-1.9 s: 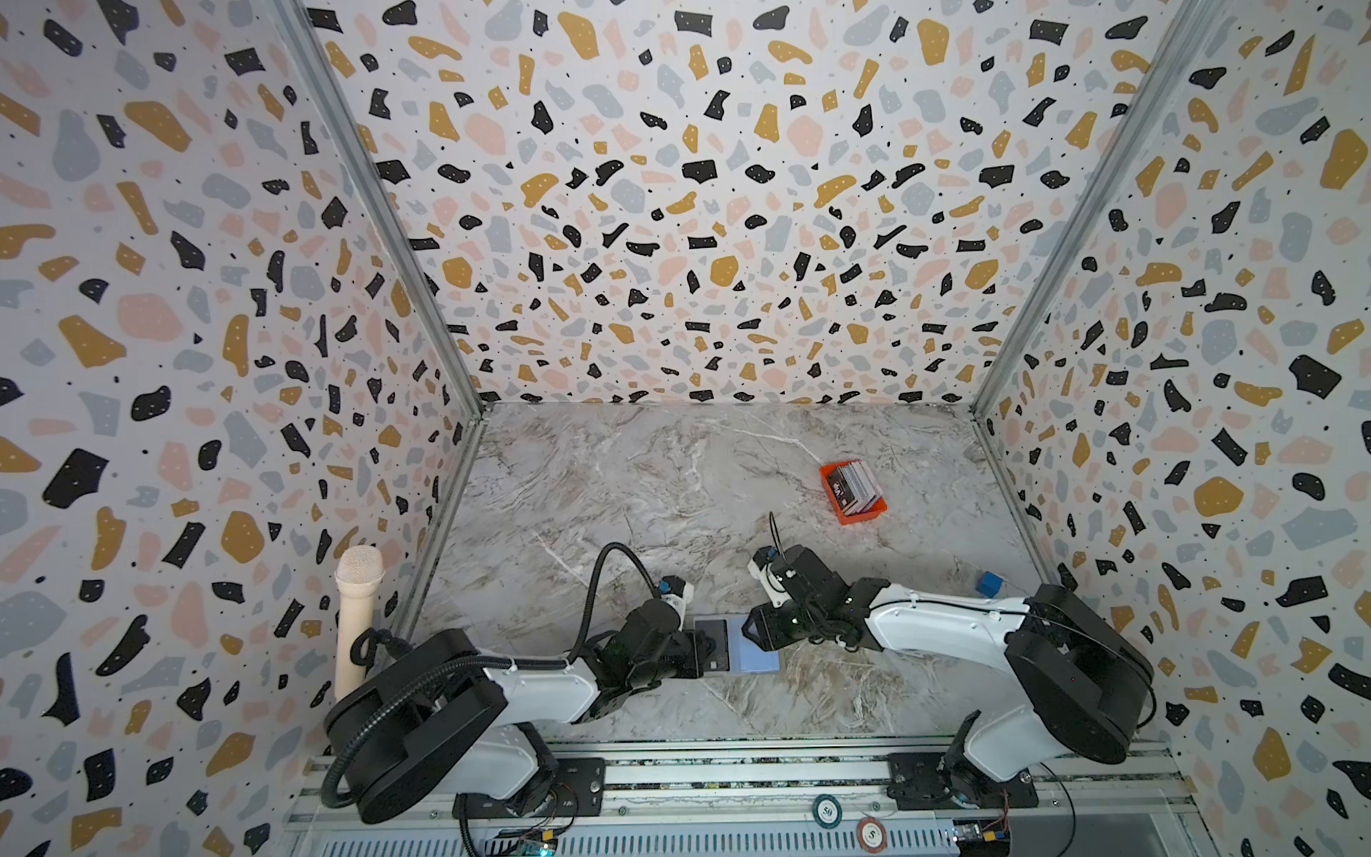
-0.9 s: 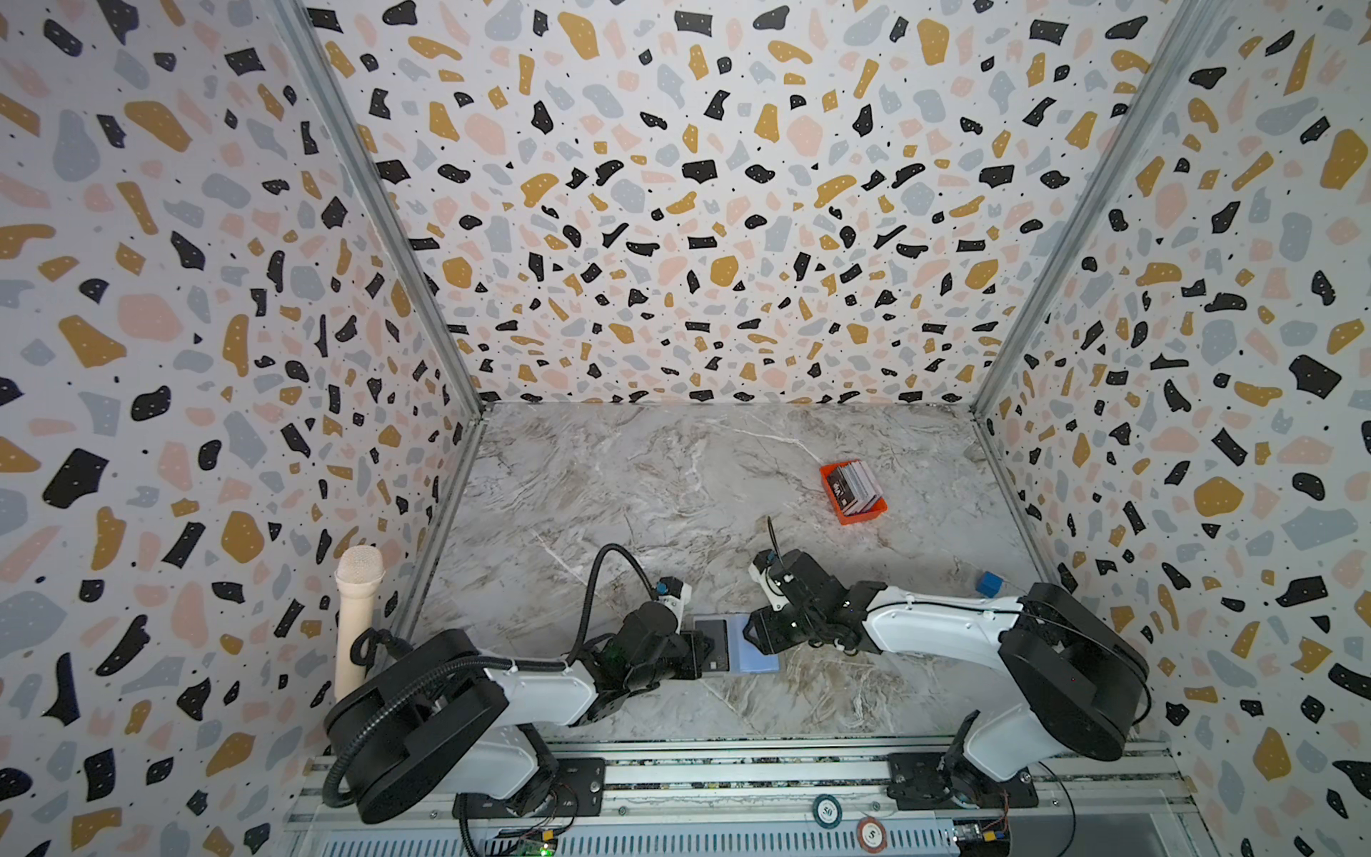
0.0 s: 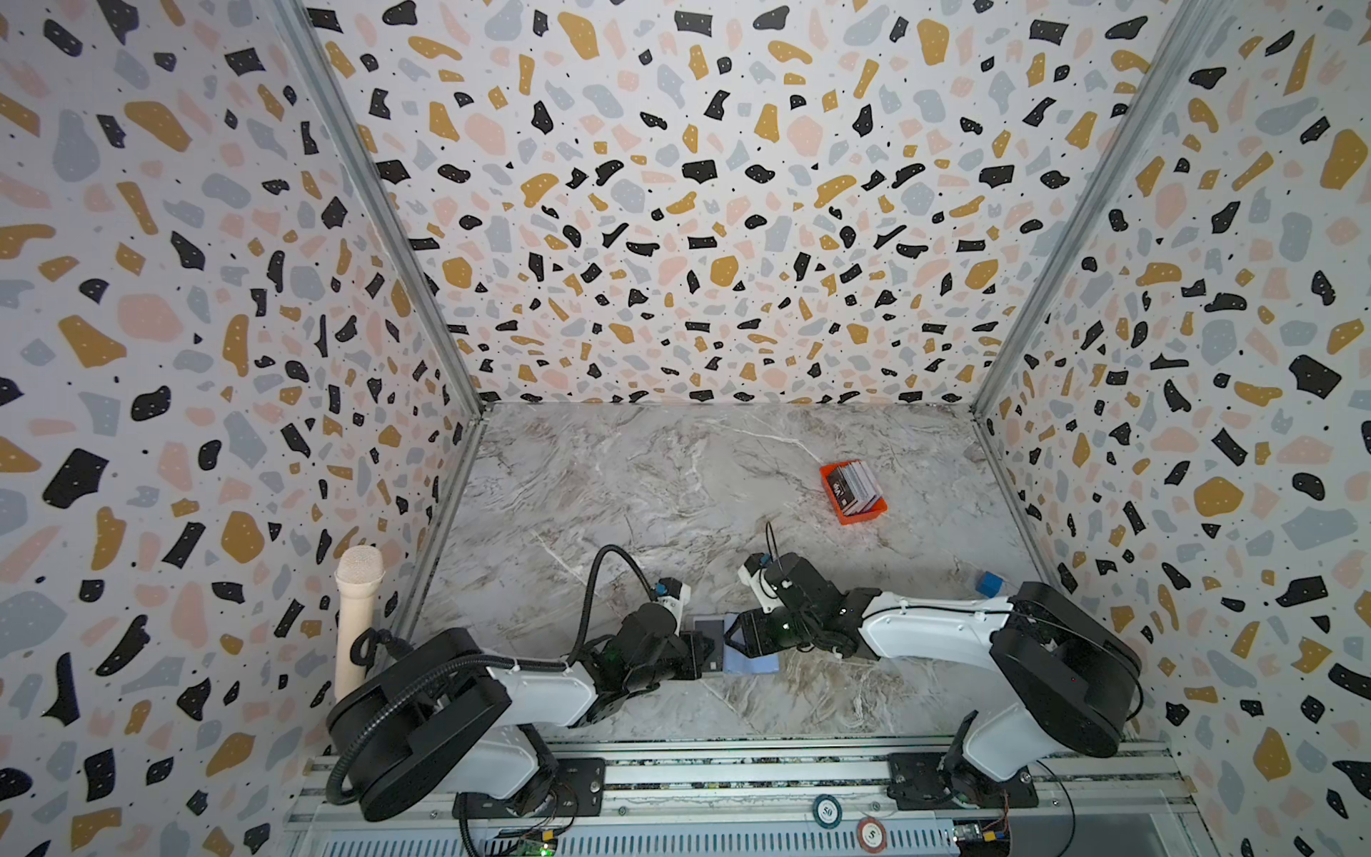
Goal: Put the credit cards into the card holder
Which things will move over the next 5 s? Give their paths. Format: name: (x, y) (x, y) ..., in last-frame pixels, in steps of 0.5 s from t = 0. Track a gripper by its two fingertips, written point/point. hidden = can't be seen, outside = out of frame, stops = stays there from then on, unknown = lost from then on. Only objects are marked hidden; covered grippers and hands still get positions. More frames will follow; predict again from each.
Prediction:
robot's right gripper: (725, 640)/(745, 635) (725, 632)/(745, 631) (740, 626)/(760, 625) (746, 629)/(768, 629) (734, 633)/(755, 632) (720, 635)/(741, 633) (713, 632)/(734, 632) (709, 630)/(729, 630) (704, 628)/(724, 627) (693, 628)/(714, 626) (733, 618)/(755, 617)

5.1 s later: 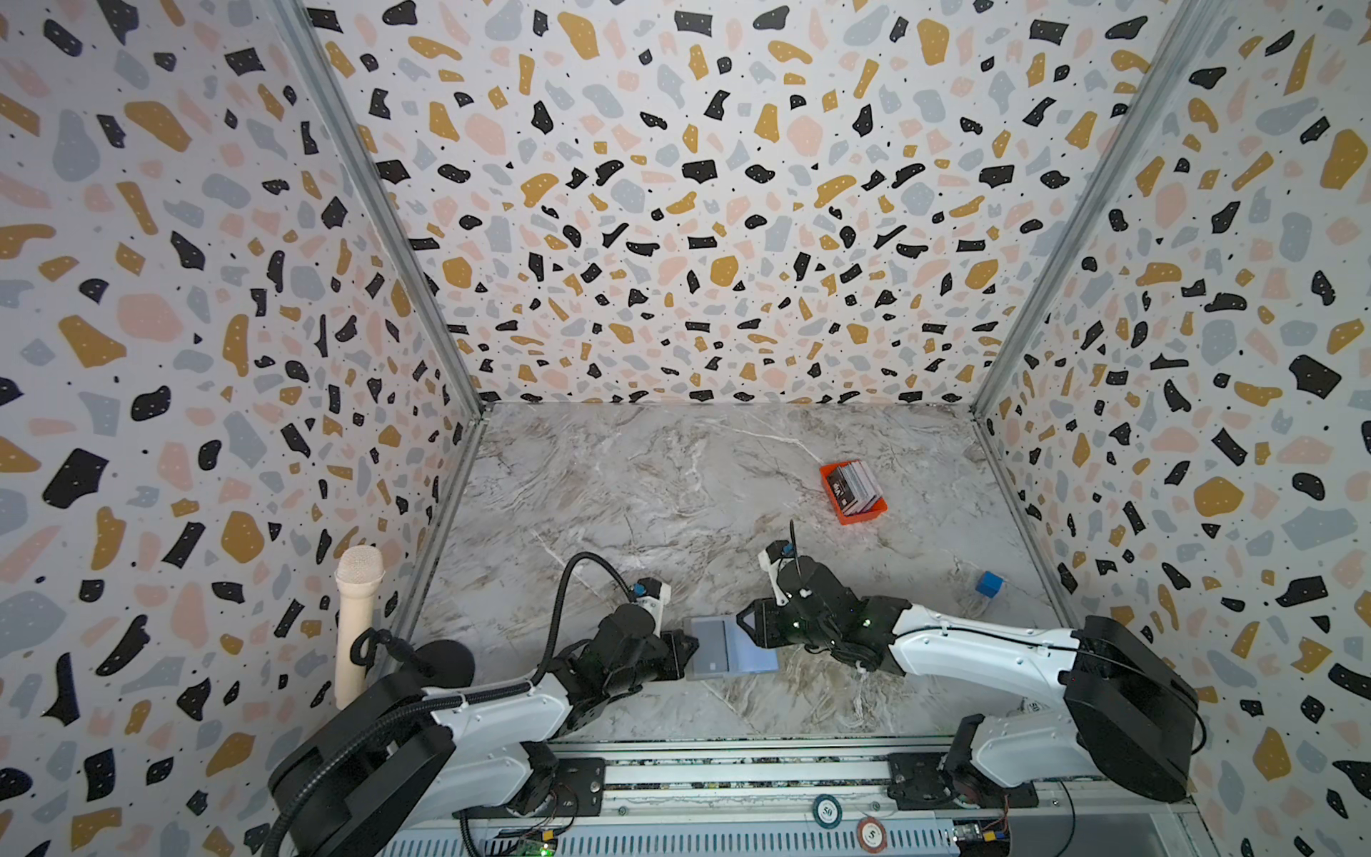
red card tray: (853, 491) (853, 491) (853, 491) (853, 491) (844, 493) (801, 505) (769, 523) (769, 523) (775, 522) (792, 518) (798, 518)
black credit card: (844, 493) (844, 493) (844, 493) (844, 493) (836, 495) (797, 505) (765, 521) (763, 521) (769, 519) (787, 512) (793, 509)
robot's right gripper: (737, 619)/(754, 617) (767, 557)/(791, 555) (838, 477)/(883, 481) (843, 486)/(888, 488) (832, 491)/(860, 491) (783, 513)/(807, 511) (754, 519)/(793, 516) (751, 515)/(795, 507) (765, 519)/(808, 510) (787, 501)/(832, 492) (796, 499)/(825, 493)

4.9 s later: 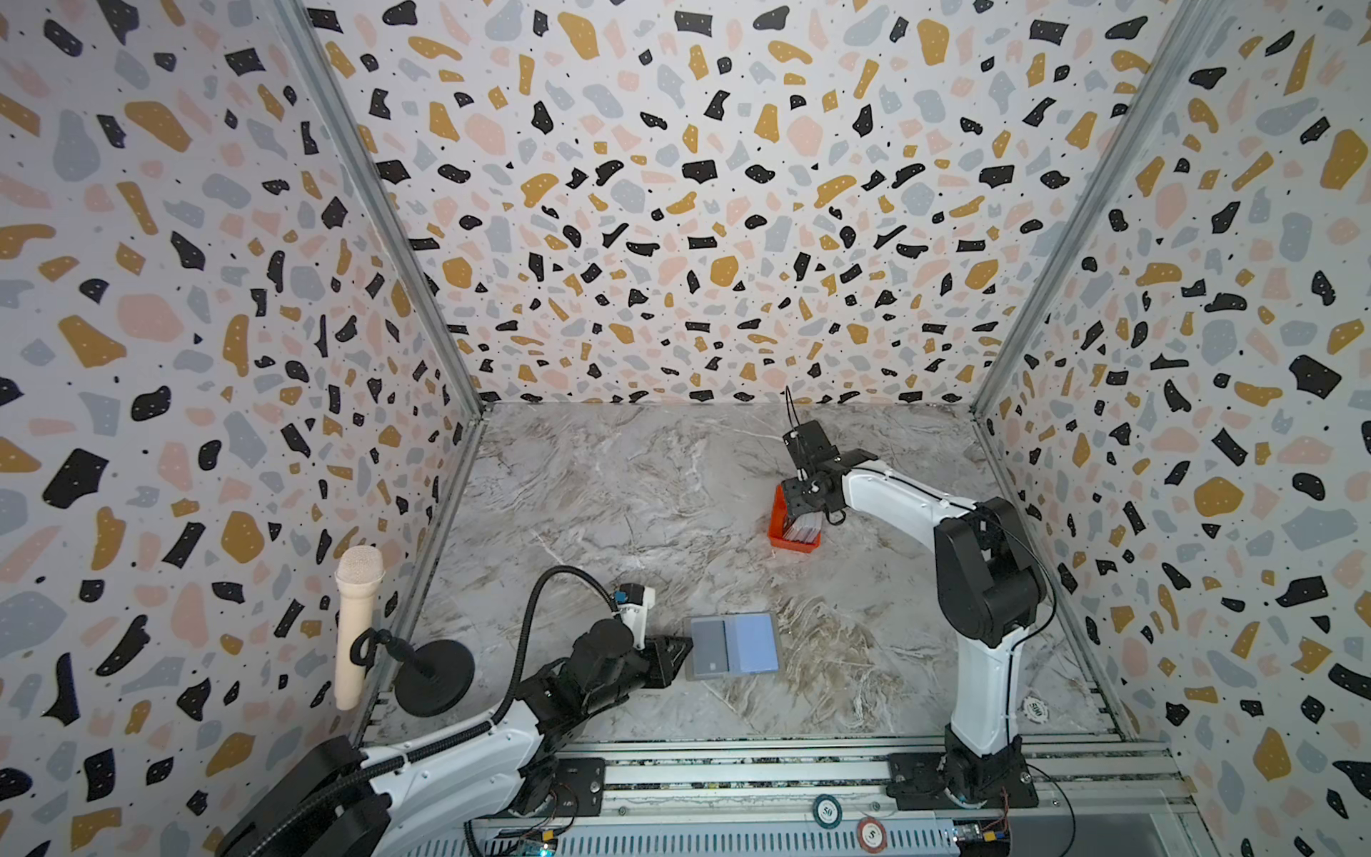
black credit card: (793, 510) (795, 505) (789, 508) (774, 523) (745, 545) (730, 557) (719, 566) (722, 588) (743, 628) stops
robot's left gripper: (681, 642)/(691, 642) (681, 642)/(690, 641) (680, 643)/(689, 643) (683, 636)/(696, 636) (683, 588)/(690, 586) (668, 562)/(670, 562) (668, 560)/(668, 560) (723, 577)/(723, 577) (739, 612)/(739, 612) (745, 620)/(745, 620) (700, 604)/(709, 605)
robot's right gripper: (795, 499)/(828, 492) (800, 499)/(813, 497) (802, 493)/(803, 493) (808, 471)/(808, 471) (750, 524)/(751, 524) (712, 528)/(712, 528) (702, 551)/(704, 551) (747, 596)/(761, 580) (762, 631)/(771, 616) (760, 631)/(760, 630) (762, 633)/(762, 633)

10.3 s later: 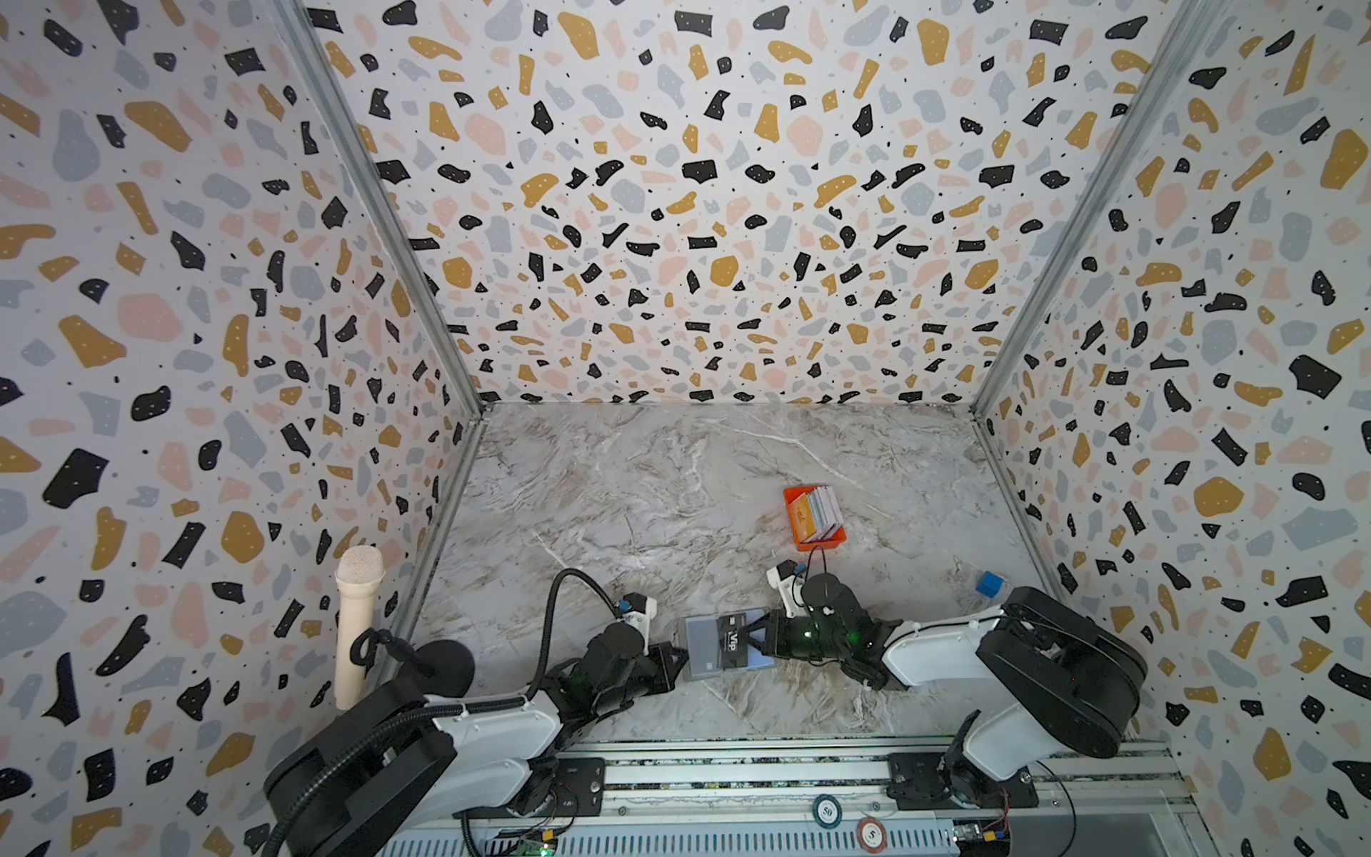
robot's left gripper: (687, 656)/(687, 656) (687, 656)/(687, 656) (687, 655)/(687, 655) (688, 653)/(688, 653) (683, 641)/(683, 641) (676, 647)/(677, 647) (684, 641)/(685, 641) (689, 639)/(689, 639) (692, 627)/(692, 627) (712, 638)/(714, 638) (716, 638)/(717, 638)
robot's right gripper: (740, 634)/(741, 634) (739, 637)/(740, 637) (732, 638)/(733, 638) (715, 635)/(715, 635) (717, 637)/(728, 637) (725, 629)/(730, 628) (734, 624)/(734, 624) (731, 626)/(731, 626) (734, 610)/(746, 606) (753, 622)/(772, 615) (753, 622)/(767, 616)

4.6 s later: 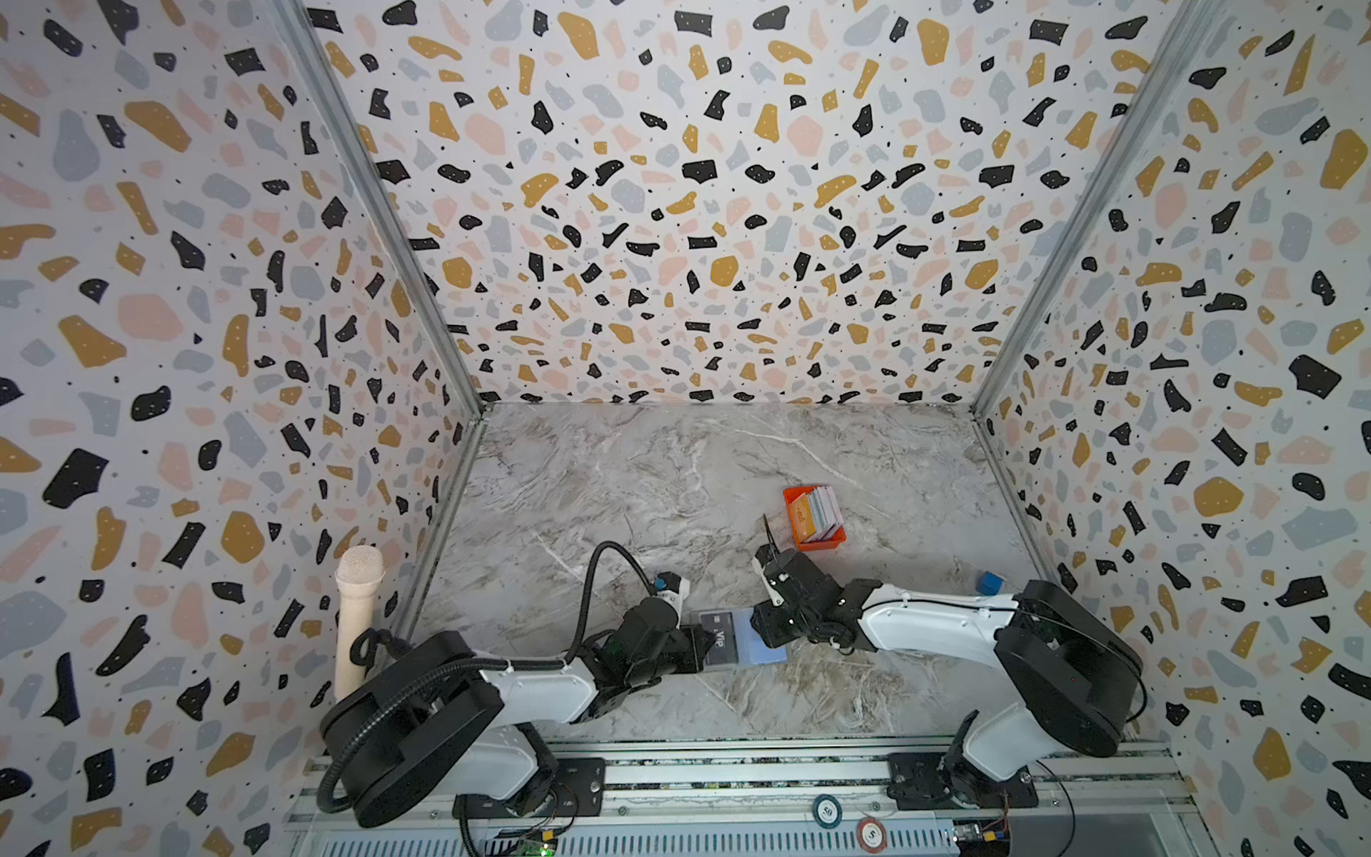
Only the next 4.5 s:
robot's left gripper: (713, 638)/(714, 638) (717, 638)/(717, 638) (719, 638)/(719, 638) (719, 638)/(720, 638) (693, 629)/(693, 629) (691, 639)/(691, 639) (691, 641)/(691, 641) (694, 642)/(694, 642) (690, 619)/(691, 619) (678, 633)/(689, 631)
robot's right gripper: (753, 621)/(772, 614) (755, 621)/(765, 617) (748, 625)/(754, 622) (732, 634)/(739, 630) (726, 636)/(734, 632) (708, 641)/(718, 636) (688, 646)/(699, 639) (721, 612)/(738, 603) (742, 606)/(761, 598) (748, 600)/(768, 592)

